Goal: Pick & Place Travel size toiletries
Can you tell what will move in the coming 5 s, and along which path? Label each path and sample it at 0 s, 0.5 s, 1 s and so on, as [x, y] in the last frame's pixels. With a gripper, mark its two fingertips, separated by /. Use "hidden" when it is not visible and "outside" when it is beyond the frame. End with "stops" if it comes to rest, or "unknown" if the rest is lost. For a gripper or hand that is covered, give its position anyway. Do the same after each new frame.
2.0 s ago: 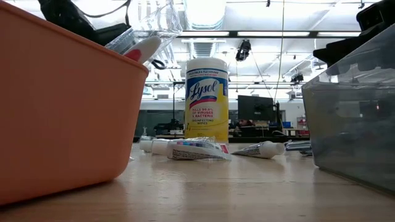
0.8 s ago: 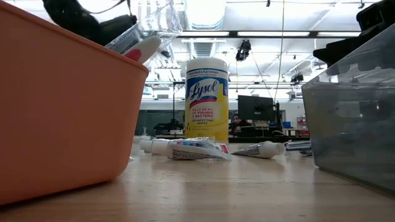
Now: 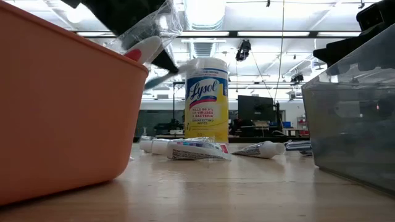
wrapped white and gray toothbrush: [168, 75] [159, 26] [159, 22] hidden hidden hidden [108, 28] [112, 38] [118, 56] [124, 73] [125, 76]
robot's left gripper: [185, 57]/[185, 57] outside outside outside outside outside outside outside outside [169, 31]/[171, 24] [168, 67]/[170, 66]

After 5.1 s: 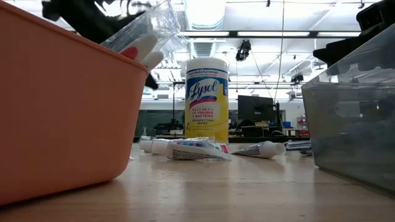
wrapped white and blue toothbrush: [148, 142] [148, 142] [148, 142] [150, 142] [152, 143] [154, 138] [157, 107] [160, 77] hidden hidden hidden
robot's left gripper: [162, 75]/[165, 75] [160, 97]/[162, 98] [166, 115]/[166, 119] [166, 131]/[165, 135] [162, 135]/[162, 136] [162, 126]/[161, 127] [163, 92]/[163, 92] [174, 54]/[173, 53] [171, 7]/[170, 5] outside outside

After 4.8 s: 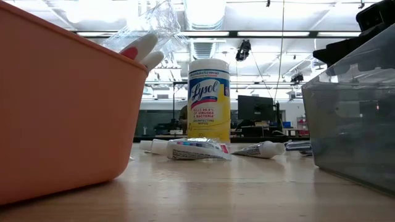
wrapped white and blue toothbrush: hidden [19, 2] [47, 8] [69, 16] [83, 24] [98, 33] [91, 39] [79, 46] stops
robot's left gripper: outside outside outside outside outside outside outside [180, 39]/[181, 35] [185, 64]/[188, 63] [193, 83]/[194, 84] [202, 102]/[204, 104]

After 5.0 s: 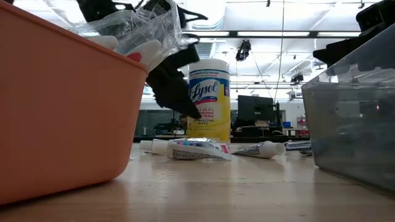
wrapped white and green toothbrush: [184, 143] [184, 143] [184, 144] [179, 144] [179, 135] [180, 88] [176, 12] [134, 7] [105, 4] [95, 6] [80, 7]
robot's left gripper: [202, 102]/[204, 104] [205, 111]/[209, 117] [200, 128]/[205, 134] [198, 132]/[199, 133] [198, 117]/[198, 117] [197, 66]/[197, 66] outside outside outside outside outside
robot's right gripper: [325, 49]/[315, 54] [325, 49]/[315, 54] [325, 49]/[315, 54] [325, 49]/[315, 54] [325, 49]/[315, 54] [325, 49]/[315, 54] [325, 49]/[315, 54] [325, 46]/[315, 54] [325, 45]/[314, 55] [328, 43]/[310, 58] [329, 42]/[309, 59]

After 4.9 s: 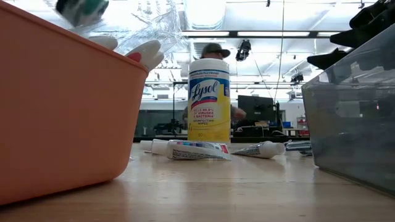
wrapped white and blue toothbrush: [77, 47] [77, 47] [77, 47] [77, 47] [80, 50] [85, 58] stops
wrapped white and green toothbrush: [86, 7] [53, 6] [28, 6] [42, 11] [54, 15] hidden hidden hidden hidden hidden hidden
robot's left gripper: outside outside outside outside outside outside outside [167, 14]/outside [175, 34]/[171, 22] [199, 70]/[200, 65] [178, 108]/[182, 107]
robot's right gripper: [329, 42]/[309, 59] [328, 43]/[309, 59] [325, 47]/[312, 57] [320, 51]/[317, 54] [319, 51]/[317, 53] [323, 49]/[314, 55] stops

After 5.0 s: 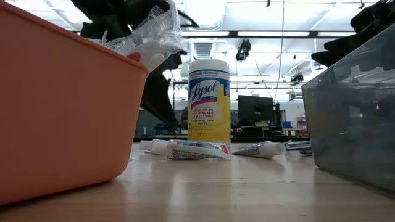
robot's left gripper: [178, 108]/[182, 107] [173, 135]/[177, 137] [174, 125]/[174, 125] [171, 108]/[172, 108] [148, 46]/[148, 44] outside outside outside [18, 130]/[17, 131] [68, 124]/[67, 125] [97, 123]/[98, 124]

